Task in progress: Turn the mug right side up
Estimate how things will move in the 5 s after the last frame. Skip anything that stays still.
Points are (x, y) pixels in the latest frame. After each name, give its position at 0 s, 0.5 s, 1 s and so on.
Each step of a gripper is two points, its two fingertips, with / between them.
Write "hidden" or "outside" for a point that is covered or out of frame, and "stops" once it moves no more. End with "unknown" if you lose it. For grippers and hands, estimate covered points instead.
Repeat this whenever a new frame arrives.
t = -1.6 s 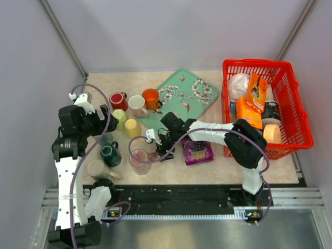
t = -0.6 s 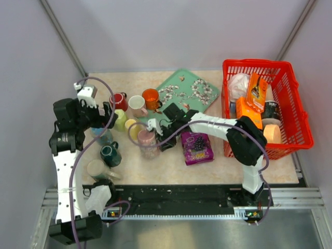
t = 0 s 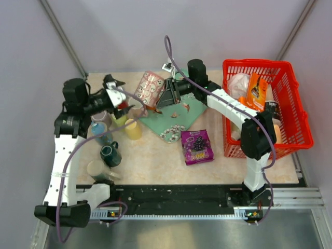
pink patterned mug: (149, 89) (149, 88) (149, 87) (149, 87) (149, 90) (151, 101) (150, 118) (150, 135) (150, 144) stops
robot's left gripper: (125, 84)/(134, 104) (137, 86)/(141, 96) (137, 85)/(141, 92) (137, 86)/(141, 92) (138, 85)/(139, 86) (139, 98)/(140, 100) (138, 133)/(139, 134) (140, 140)/(141, 141) (136, 134)/(151, 141) (118, 109)/(136, 118) (98, 110)/(117, 106)
robot's right gripper: (155, 107)/(155, 107) (156, 108)/(156, 108) (155, 106)/(155, 106) (155, 106)/(155, 107) (154, 106)/(154, 107) (164, 104)/(161, 108) (172, 85)/(181, 81) (187, 97)/(200, 86) (187, 110)/(198, 97) (177, 125)/(184, 111) (165, 143)/(166, 128)

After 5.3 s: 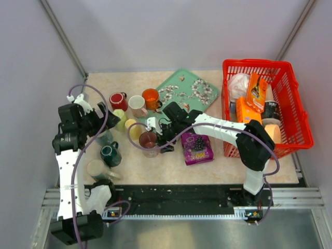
pink patterned mug: (150, 144) (153, 145) (162, 127) (168, 98) (167, 90) (163, 89) stops
robot's left gripper: (104, 126)/(119, 119) (103, 125)/(115, 115) (103, 117)/(115, 110) (100, 114)/(113, 107) (98, 115)/(111, 108) (97, 115)/(110, 108) (97, 115)/(110, 108) (97, 117)/(111, 111) (114, 123)/(128, 126) (120, 122)/(136, 123) (129, 124)/(140, 126)
robot's right gripper: (161, 152)/(160, 140) (160, 146)/(160, 143) (179, 116)/(180, 113) (178, 91)/(180, 89) (172, 97)/(174, 95) (169, 91)/(171, 89) (166, 91)/(169, 87) (166, 83)/(173, 77) (180, 111)/(188, 101) (183, 115)/(191, 106) (183, 115)/(191, 106)

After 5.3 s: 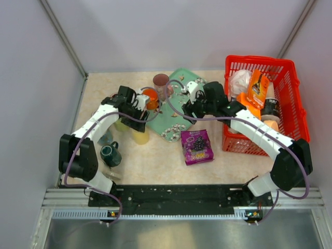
yellow mug: (141, 134) (144, 149) (144, 153) (144, 153) (146, 142) (152, 115) (153, 106) (151, 115) (145, 131) (144, 138) (143, 145)
robot's left gripper: (135, 127)/(144, 131) (140, 136)/(144, 149) (127, 122)/(140, 135) (108, 120)/(123, 121) (103, 118)/(119, 118) (109, 103)/(124, 119) (140, 103)/(145, 118) (146, 101)/(146, 101) (141, 122)/(141, 122) (136, 141)/(136, 141) (137, 148)/(137, 148)
robot's right gripper: (184, 117)/(191, 107) (184, 122)/(190, 111) (173, 137)/(174, 126) (155, 154)/(153, 145) (156, 153)/(156, 152) (160, 119)/(160, 118) (160, 121)/(160, 122) (159, 120)/(159, 121) (170, 107)/(172, 107) (175, 105)/(184, 98) (178, 108)/(188, 99)

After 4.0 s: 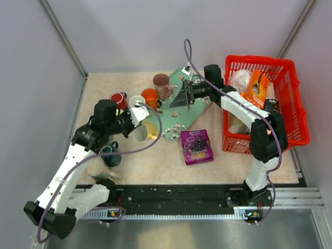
yellow mug: (145, 132) (144, 139) (143, 145) (141, 151) (139, 150) (139, 150) (139, 150) (139, 149) (141, 146) (142, 145) (148, 134)
robot's left gripper: (140, 124)/(140, 124) (136, 142)/(136, 142) (137, 147)/(137, 148) (139, 140)/(144, 143) (123, 122)/(130, 123) (101, 121)/(110, 119) (102, 127)/(111, 125) (103, 128)/(112, 126) (102, 128)/(110, 125) (101, 126)/(108, 124) (103, 123)/(110, 122)
robot's right gripper: (169, 106)/(173, 106) (175, 106)/(184, 98) (178, 108)/(188, 100) (182, 111)/(192, 102) (170, 131)/(178, 118) (152, 157)/(159, 143) (144, 163)/(151, 151) (144, 163)/(153, 150) (153, 153)/(159, 141) (152, 150)/(153, 147) (157, 140)/(157, 138)

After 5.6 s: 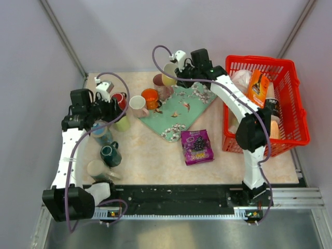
yellow mug: (170, 75) (179, 71) (177, 66) (176, 67) (173, 81) (171, 99) (177, 96) (180, 88) stops
robot's left gripper: (119, 111)/(125, 113) (118, 113)/(124, 116) (118, 116)/(124, 118) (119, 118)/(125, 120) (121, 120)/(127, 122) (122, 120)/(127, 122) (129, 123)/(134, 127) (138, 126)/(142, 132) (139, 128)/(143, 134) (147, 132)/(149, 138) (152, 129)/(153, 135)
robot's right gripper: (178, 83)/(179, 82) (184, 80)/(186, 79) (182, 76)/(183, 75) (180, 76)/(181, 75) (180, 90)/(182, 89) (177, 110)/(178, 109) (182, 105)/(184, 104) (185, 96)/(187, 95) (179, 94)/(186, 90) (181, 81)/(191, 75) (191, 80)/(202, 73)

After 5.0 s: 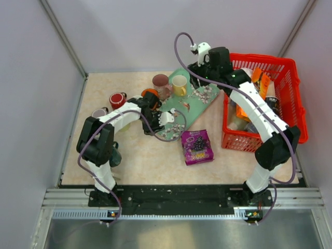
pink patterned mug: (162, 87) (162, 87) (162, 87) (162, 87) (162, 87) (162, 87) (162, 87) (158, 94) (154, 100) stops
yellow mug: (179, 86) (179, 86) (179, 86) (179, 86) (179, 86) (179, 86) (179, 86) (175, 92) (172, 98) stops
green floral tray: (177, 105) (177, 105) (177, 105) (177, 105) (177, 105) (177, 105) (177, 105) (174, 111) (171, 118) stops
orange mug: (151, 99) (151, 99) (151, 99) (151, 99) (151, 99) (151, 99) (150, 99) (146, 106) (142, 113) stops
pale pink and white mug: (138, 106) (138, 106) (138, 106) (138, 106) (138, 106) (138, 106) (138, 107) (134, 115) (130, 122) stops
robot's left gripper: (152, 129)/(153, 135) (153, 130)/(153, 133) (150, 145)/(150, 146) (149, 143)/(149, 153) (152, 129)/(150, 136) (154, 129)/(153, 131) (153, 131)/(153, 131) (151, 139)/(151, 139) (149, 145)/(146, 151) (147, 131)/(148, 143) (138, 129)/(143, 140)
robot's right gripper: (191, 81)/(202, 75) (191, 83)/(202, 77) (190, 84)/(201, 78) (189, 90)/(198, 84) (190, 94)/(200, 87) (194, 95)/(205, 89) (194, 95)/(205, 89) (193, 97)/(203, 90) (186, 99)/(194, 93) (177, 108)/(183, 103) (177, 104)/(178, 103)

